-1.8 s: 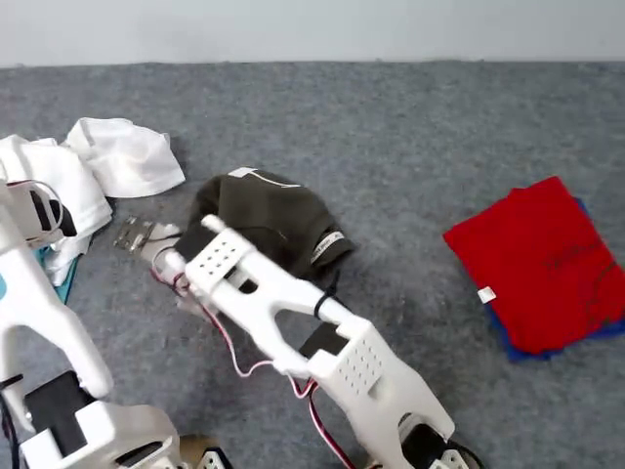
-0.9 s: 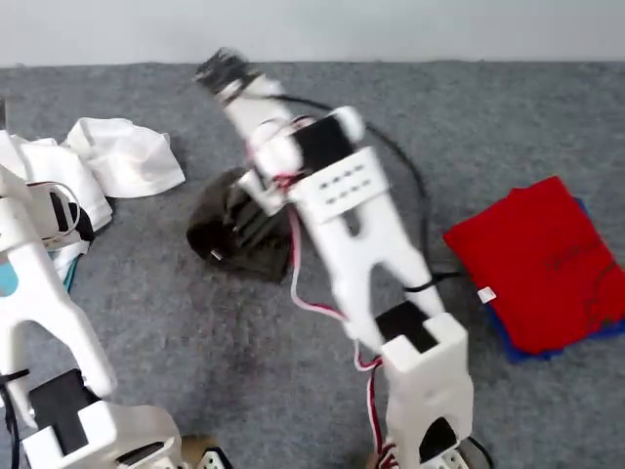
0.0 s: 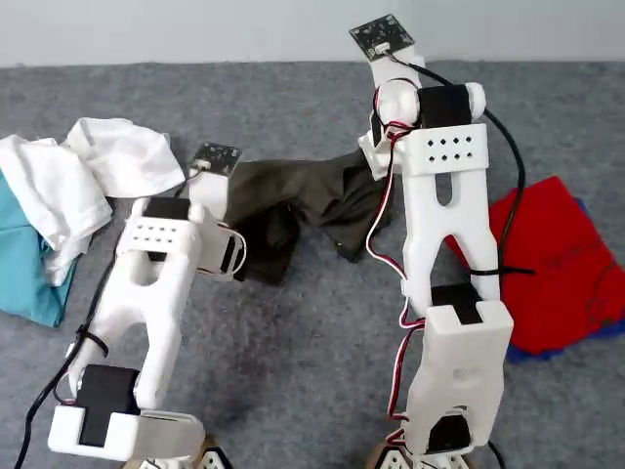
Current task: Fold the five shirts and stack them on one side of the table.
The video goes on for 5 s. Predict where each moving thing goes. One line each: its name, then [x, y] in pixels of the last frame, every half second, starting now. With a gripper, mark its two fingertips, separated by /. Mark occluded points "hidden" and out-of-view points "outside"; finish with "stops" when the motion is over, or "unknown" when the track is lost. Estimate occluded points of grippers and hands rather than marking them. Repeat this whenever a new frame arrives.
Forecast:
dark olive shirt: [297, 210] [297, 210] [297, 210] [300, 209] [299, 214] [298, 219] [298, 223] [299, 223] stops
left gripper: [238, 264]/[206, 248] [236, 258]/[208, 246] [236, 251]/[213, 244] [226, 250]/[216, 248] stops
right gripper: [391, 182]/[398, 179] [392, 182]/[399, 179] [392, 182]/[399, 179] [394, 180]/[401, 177] [383, 195]/[391, 192] [372, 211]/[381, 208] [363, 225]/[373, 221] [366, 225]/[381, 219] [387, 221]/[406, 214] [398, 227]/[418, 221] [379, 232]/[400, 225]

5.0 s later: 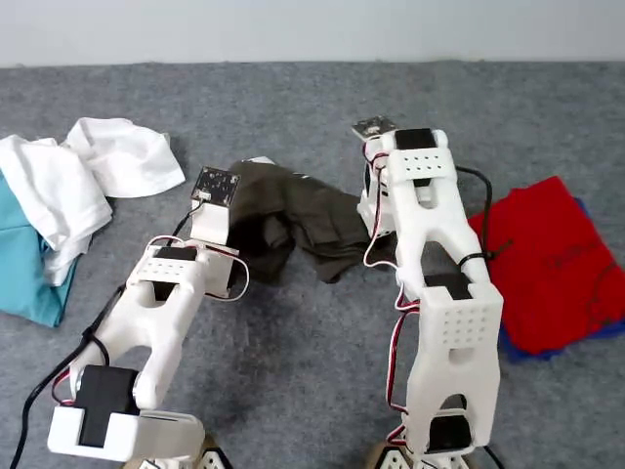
dark olive shirt: [304, 224] [304, 224] [304, 224] [302, 224] [306, 220] [326, 208] [336, 218] [340, 235] [342, 241] stops
right gripper: [379, 232]/[400, 225] [373, 226]/[394, 218] [353, 233]/[377, 225] [367, 232]/[378, 227] [373, 223]/[381, 220] [393, 201]/[402, 198] [395, 213]/[410, 208] [393, 219]/[419, 209] [381, 246]/[412, 235] [369, 258]/[394, 249] [370, 252]/[384, 247]

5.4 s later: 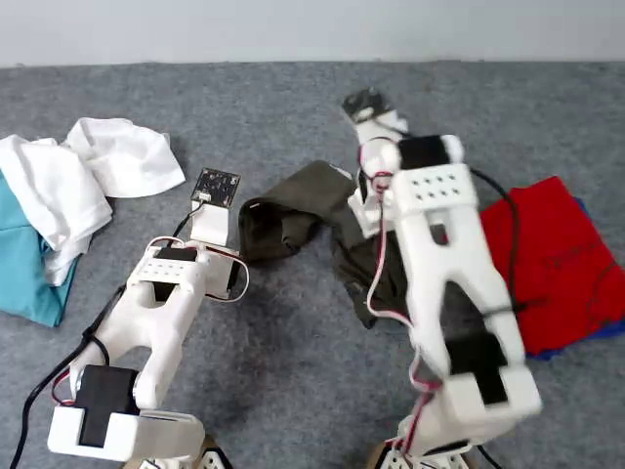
right gripper: [382, 238]/[392, 234] [416, 251]/[434, 244] [399, 281]/[421, 272] [395, 295]/[417, 285] [412, 283]/[428, 276] [428, 272]/[439, 267] [440, 279]/[457, 273] [421, 293]/[445, 284] [406, 291]/[428, 281] [407, 282]/[418, 277] [425, 276]/[433, 272]

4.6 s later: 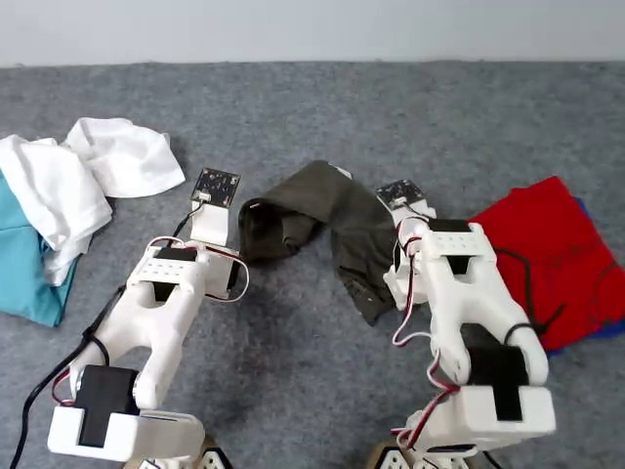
dark olive shirt: [342, 240] [347, 235] [376, 228] [379, 245] [341, 235] [304, 214] [306, 236] [319, 240] [326, 240] [320, 236] [314, 233]
left gripper: [226, 251]/[216, 249] [226, 251]/[216, 249] [205, 240]/[195, 238] [220, 263]/[209, 260] [235, 283]/[218, 277] [187, 292]/[155, 289] [211, 302]/[180, 298] [221, 305]/[194, 301] [230, 297]/[220, 294] [220, 277]/[210, 275] [209, 258]/[200, 256]
right gripper: [408, 280]/[416, 277] [430, 275]/[437, 271] [455, 268]/[464, 264] [435, 260]/[444, 255] [350, 213]/[359, 207] [336, 165]/[345, 160] [355, 188]/[363, 184] [392, 197]/[400, 194] [399, 198]/[409, 195] [399, 199]/[411, 195] [399, 199]/[414, 195]

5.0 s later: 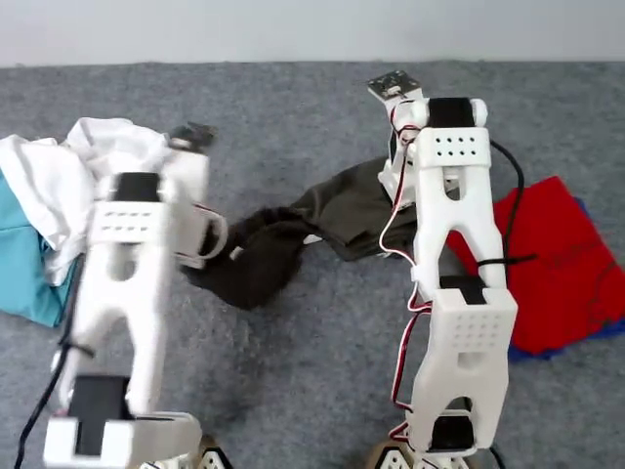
dark olive shirt: [314, 233] [283, 235] [283, 239] [283, 242] [281, 246] [283, 252] [282, 268] [287, 288] [290, 295] [288, 294] [286, 291]
left gripper: [209, 258]/[200, 256] [164, 244]/[155, 244] [166, 249]/[157, 249] [167, 252]/[159, 252] [169, 255]/[160, 255] [170, 256]/[162, 256] stops
right gripper: [399, 199]/[414, 195] [434, 226]/[462, 218] [400, 223]/[428, 214] [368, 220]/[393, 210] [371, 217]/[384, 210] [393, 206]/[402, 203] [408, 224]/[416, 221] [400, 267]/[408, 263] [390, 285]/[399, 281] [391, 273]/[400, 269] [393, 255]/[403, 251]

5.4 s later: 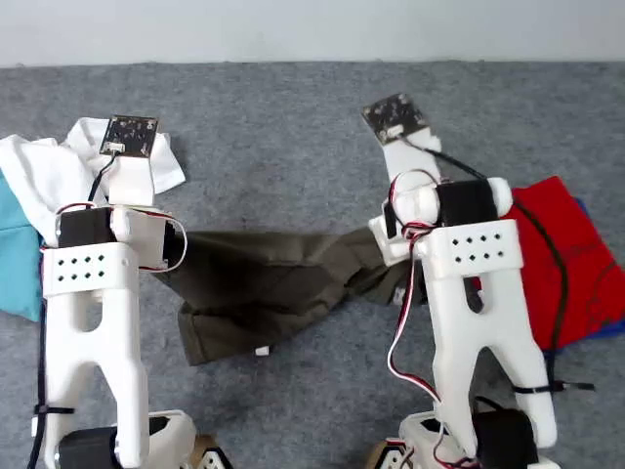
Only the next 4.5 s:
dark olive shirt: [283, 285] [301, 295] [302, 295] [302, 294] [294, 290] [294, 271] [302, 263] [308, 269] [315, 274] [317, 277]
left gripper: [169, 251]/[160, 251] [183, 258]/[174, 257] [194, 261]/[185, 260] [198, 263]/[189, 261] [198, 263]/[189, 261] [198, 263]/[189, 261] [199, 264]/[190, 262] [199, 266]/[191, 265] stops
right gripper: [396, 249]/[408, 244] [351, 298]/[373, 285] [347, 297]/[361, 288] [344, 286]/[353, 280] [341, 257]/[349, 252] [381, 216]/[390, 212] [413, 209]/[426, 205] [420, 228]/[438, 223] [427, 247]/[451, 241] [421, 247]/[445, 241]

